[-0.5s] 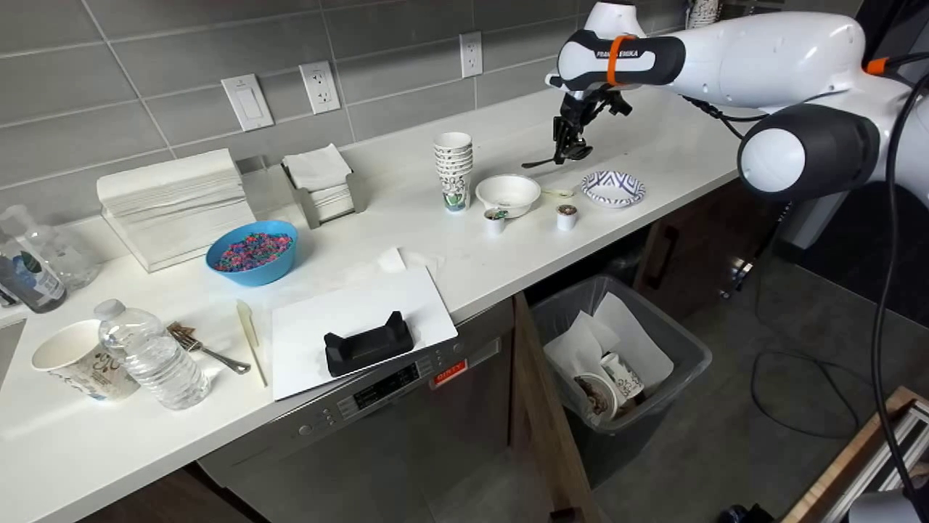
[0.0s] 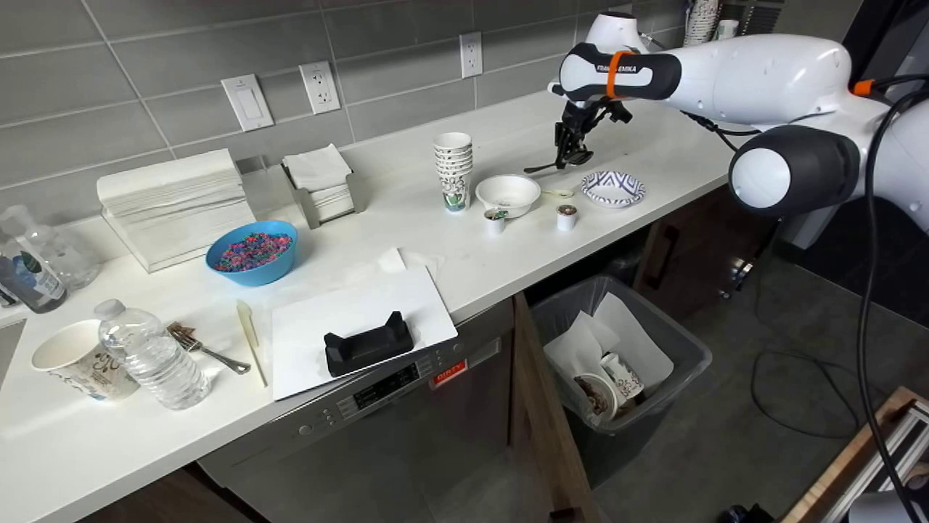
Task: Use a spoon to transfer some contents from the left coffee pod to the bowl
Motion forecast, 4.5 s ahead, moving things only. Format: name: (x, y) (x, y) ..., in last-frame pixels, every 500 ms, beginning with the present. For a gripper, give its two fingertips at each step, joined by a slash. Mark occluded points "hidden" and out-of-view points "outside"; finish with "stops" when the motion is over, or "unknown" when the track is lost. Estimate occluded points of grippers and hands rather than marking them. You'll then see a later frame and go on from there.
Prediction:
gripper: (559, 166)/(560, 168) (559, 171)/(561, 173) (561, 174)/(562, 176) (561, 174)/(562, 176) (562, 179)/(563, 181) (562, 180)/(563, 181) (563, 180)/(565, 184) (557, 168)/(569, 181) (536, 138)/(544, 159) (535, 103)/(528, 126)

